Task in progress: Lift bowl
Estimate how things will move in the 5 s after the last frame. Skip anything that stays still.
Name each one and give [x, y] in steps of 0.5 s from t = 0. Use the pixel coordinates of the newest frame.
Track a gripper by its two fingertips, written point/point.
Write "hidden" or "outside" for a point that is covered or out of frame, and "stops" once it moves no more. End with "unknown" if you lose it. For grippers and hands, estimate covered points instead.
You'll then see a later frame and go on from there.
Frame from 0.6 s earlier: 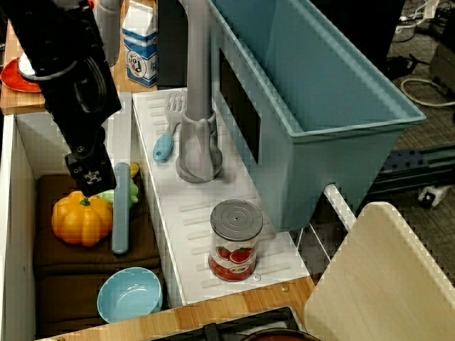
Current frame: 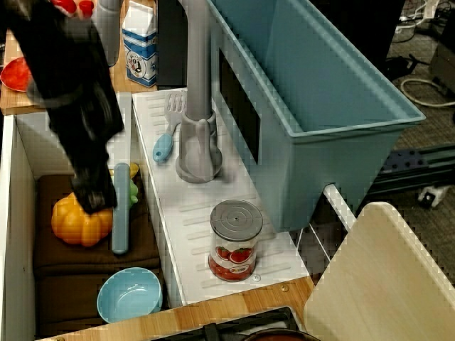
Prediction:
black robot gripper: [100, 210]/[95, 176] [103, 235]/[98, 199] [105, 259]/[102, 222] [99, 278]/[97, 240] [103, 301]/[101, 262] [120, 317]/[117, 278] [132, 316]/[127, 278] [140, 314]/[135, 277] [137, 317]/[132, 279] [119, 326]/[117, 288] [121, 329]/[118, 292]

